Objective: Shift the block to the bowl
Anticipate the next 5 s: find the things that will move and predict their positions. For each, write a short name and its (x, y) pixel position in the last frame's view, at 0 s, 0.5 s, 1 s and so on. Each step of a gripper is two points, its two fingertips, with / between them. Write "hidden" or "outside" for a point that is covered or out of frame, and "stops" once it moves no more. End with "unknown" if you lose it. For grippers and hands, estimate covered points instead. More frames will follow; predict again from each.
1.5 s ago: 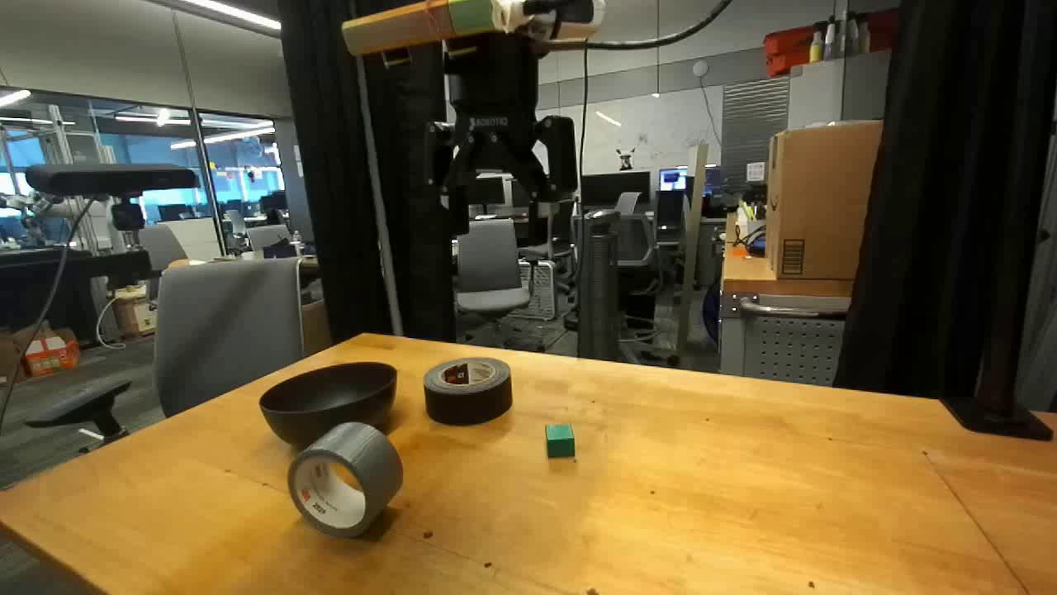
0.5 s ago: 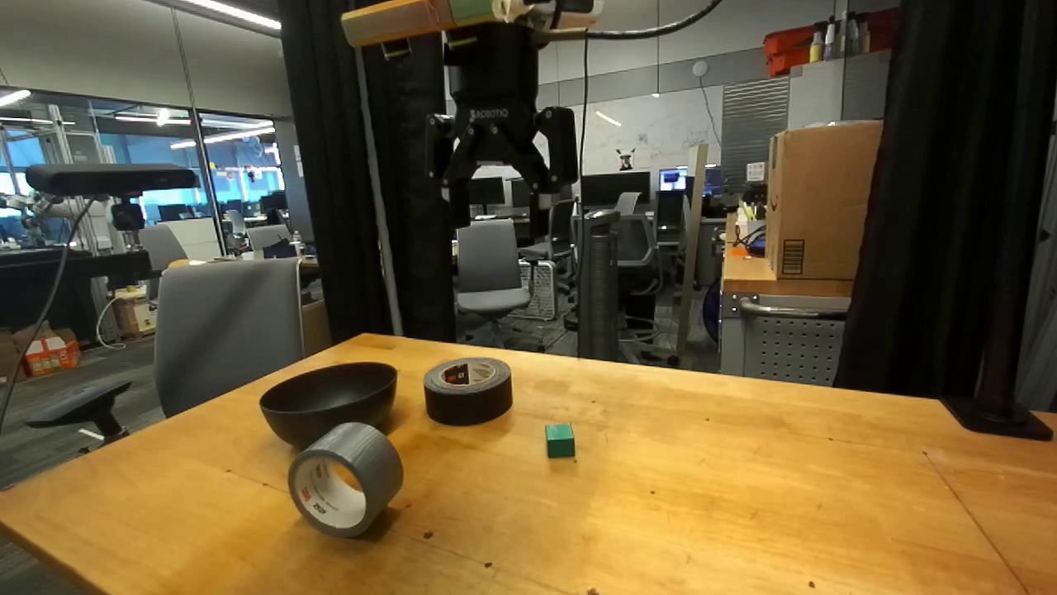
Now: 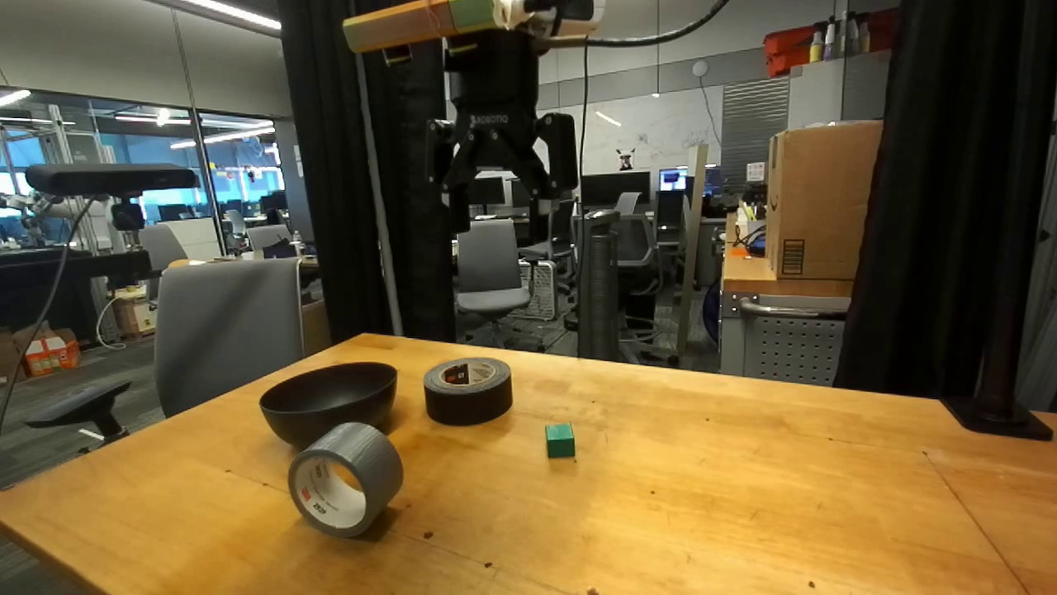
gripper: (538, 242)/(465, 234) (536, 257)/(465, 250) (544, 267)/(477, 261) (577, 289)/(508, 280) (582, 330)/(513, 318) (581, 355)/(512, 341) (584, 380)/(515, 364) (590, 398)/(522, 384) (589, 409)/(522, 395) (597, 412)/(531, 398) (603, 433)/(537, 417)

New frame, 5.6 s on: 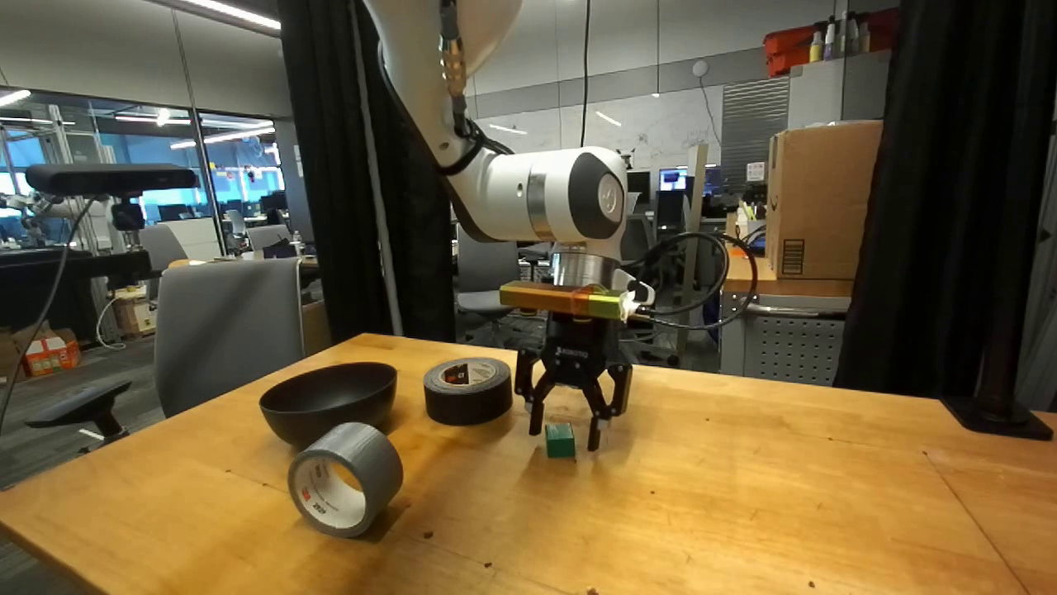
green block: (560, 440) (566, 446) (571, 420) (509, 384) (438, 347) (382, 347) (345, 350) (302, 340) (257, 305) (287, 302) (309, 311)
gripper: (592, 450)/(536, 435) (581, 454)/(554, 448) (587, 433)/(560, 429) (544, 371)/(517, 372) (460, 348)/(433, 353) (404, 346)/(377, 353) (368, 349)/(340, 355) (327, 352)/(296, 353) (277, 307)/(246, 302) (310, 310)/(279, 304) (339, 320)/(308, 315)

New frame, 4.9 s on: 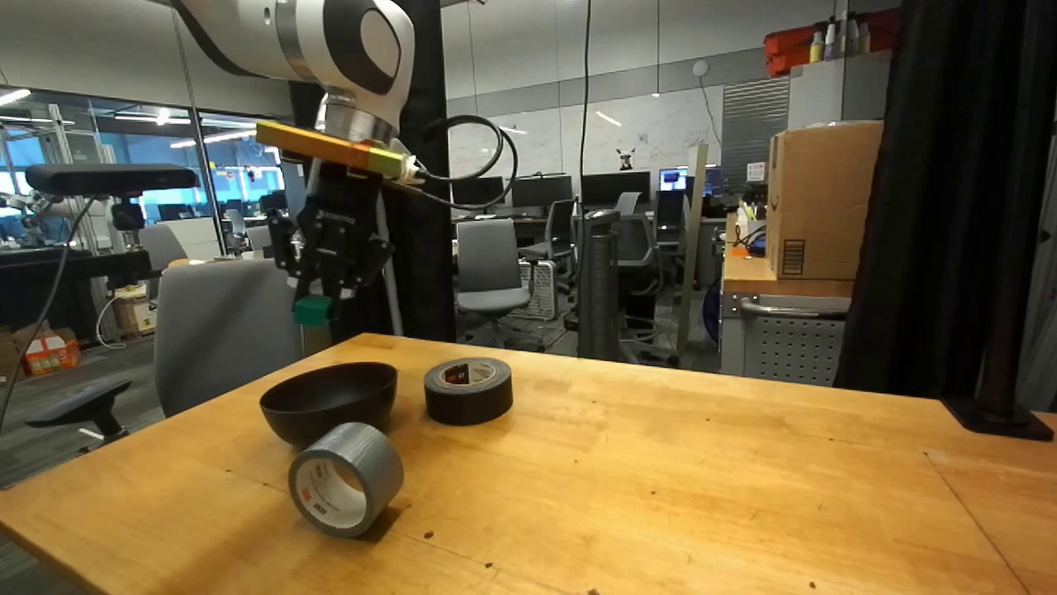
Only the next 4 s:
green block: (312, 309) (290, 321) (266, 319) (266, 319) hidden hidden hidden hidden hidden
gripper: (333, 318)/(303, 312) (312, 325)/(281, 323) (306, 324)/(256, 322) stops

